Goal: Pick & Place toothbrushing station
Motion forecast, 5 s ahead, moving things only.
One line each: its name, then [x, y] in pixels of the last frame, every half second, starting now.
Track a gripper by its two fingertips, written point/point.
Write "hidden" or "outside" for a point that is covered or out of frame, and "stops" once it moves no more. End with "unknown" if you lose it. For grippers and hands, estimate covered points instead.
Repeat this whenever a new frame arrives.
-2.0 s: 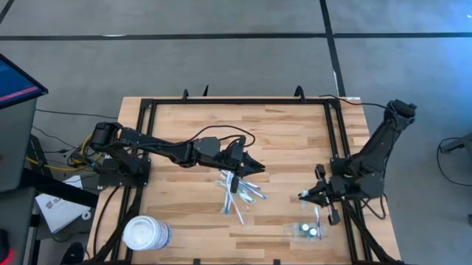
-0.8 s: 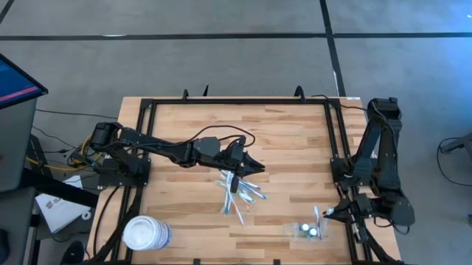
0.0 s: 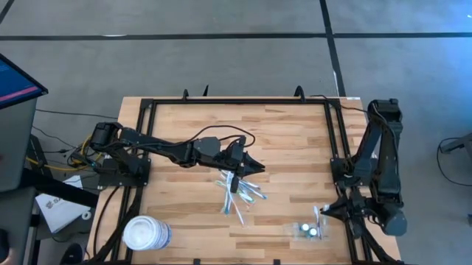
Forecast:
robot's right gripper: [321, 211]/[321, 211] [319, 214]/[319, 213] [317, 208]/[317, 208] [318, 212]/[318, 211] [319, 215]/[319, 213] [321, 218]/[320, 214] [325, 220]/[323, 215] [325, 221]/[324, 216] [326, 221]/[326, 221] [324, 216]/[324, 216] [325, 217]/[325, 216]

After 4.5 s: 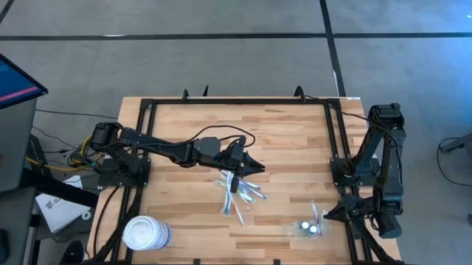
robot's left gripper: [265, 168]/[265, 170] [265, 168]/[265, 171] [265, 168]/[265, 171] [265, 168]/[265, 171] [264, 170]/[263, 172] [261, 172]/[261, 174] [259, 172]/[259, 175] [245, 170]/[245, 172] [233, 172]/[233, 174] [233, 174]/[235, 177] [233, 175]/[235, 178]
robot's right gripper: [324, 216]/[324, 216] [325, 217]/[325, 216] [326, 216]/[324, 211] [325, 204]/[324, 199] [321, 186]/[319, 181] [314, 182]/[313, 177] [298, 174]/[298, 169] [292, 169]/[293, 164] stops

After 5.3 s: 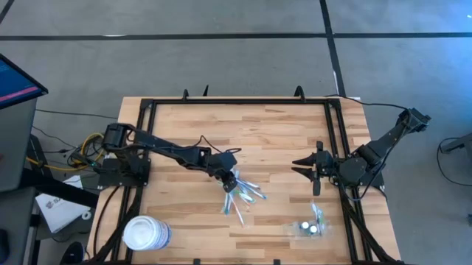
wrapped blue toothbrush: [230, 191] [230, 192] [231, 191] [237, 189] [251, 186] [261, 180] [272, 174] [273, 170] [275, 167] stops
robot's left gripper: [233, 176]/[235, 178] [234, 177]/[236, 179] [236, 178]/[236, 178] [244, 177]/[244, 177] [255, 176]/[255, 176] [267, 171]/[267, 171] [273, 164]/[273, 164] [275, 157]/[275, 157] stops
robot's right gripper: [292, 168]/[292, 163] [292, 168]/[293, 163] [292, 168]/[293, 163] [292, 168]/[293, 163] [292, 168]/[293, 163] [292, 167]/[293, 163] [289, 161]/[290, 157] [282, 165]/[283, 160] [277, 163]/[278, 159] [273, 162]/[274, 157] [272, 160]/[272, 160]

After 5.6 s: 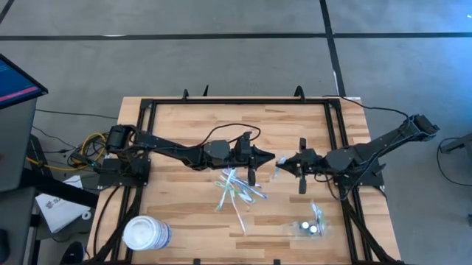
wrapped blue toothbrush: [280, 167] [293, 182] [305, 199] [316, 212] [321, 219] [326, 226] [328, 230] [325, 230] [322, 230] [321, 228] [320, 226]
robot's right gripper: [276, 165]/[276, 165] [290, 180]/[290, 180] [302, 200]/[302, 200] [314, 213]/[314, 213] [326, 224]/[326, 224] [332, 227]/[332, 227] [328, 232]/[328, 232] [322, 228]/[322, 228] [323, 230]/[323, 230] [321, 227]/[321, 227] [319, 225]/[319, 224]

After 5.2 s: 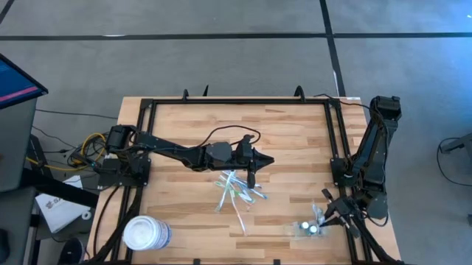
robot's left gripper: [274, 159]/[274, 161] [274, 159]/[274, 161] [274, 159]/[274, 161] [274, 159]/[274, 161] [274, 159]/[274, 161] [274, 163]/[274, 165] [268, 170]/[268, 171] [258, 180]/[258, 182] [240, 181]/[241, 182] [229, 170]/[230, 171] [227, 173]/[229, 176]
robot's right gripper: [320, 226]/[318, 224] [323, 227]/[321, 224] [323, 226]/[321, 223] [324, 228]/[319, 220] [324, 224]/[319, 217] [323, 214]/[319, 207] [311, 197]/[308, 190] [303, 183]/[302, 176] [298, 173]/[298, 167] [295, 172]/[295, 165] [295, 170]/[295, 164]

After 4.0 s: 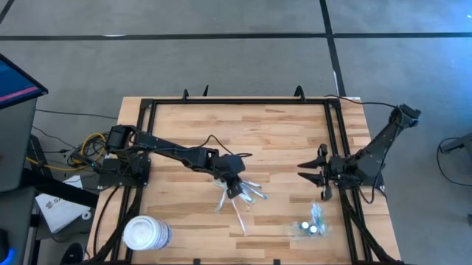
wrapped green toothbrush: [225, 191] [225, 191] [225, 191] [225, 191] [226, 191] [226, 188] [228, 187] [239, 183] [249, 179] [257, 174] [262, 167]
robot's left gripper: [240, 181]/[241, 182] [229, 170]/[230, 171] [227, 173]/[229, 176] [225, 176]/[228, 178] [227, 180]/[229, 182] [229, 181]/[229, 182] [232, 181]/[232, 181] [242, 179]/[242, 179] [252, 176]/[252, 176] [259, 167]/[259, 167] [263, 161]/[263, 161]

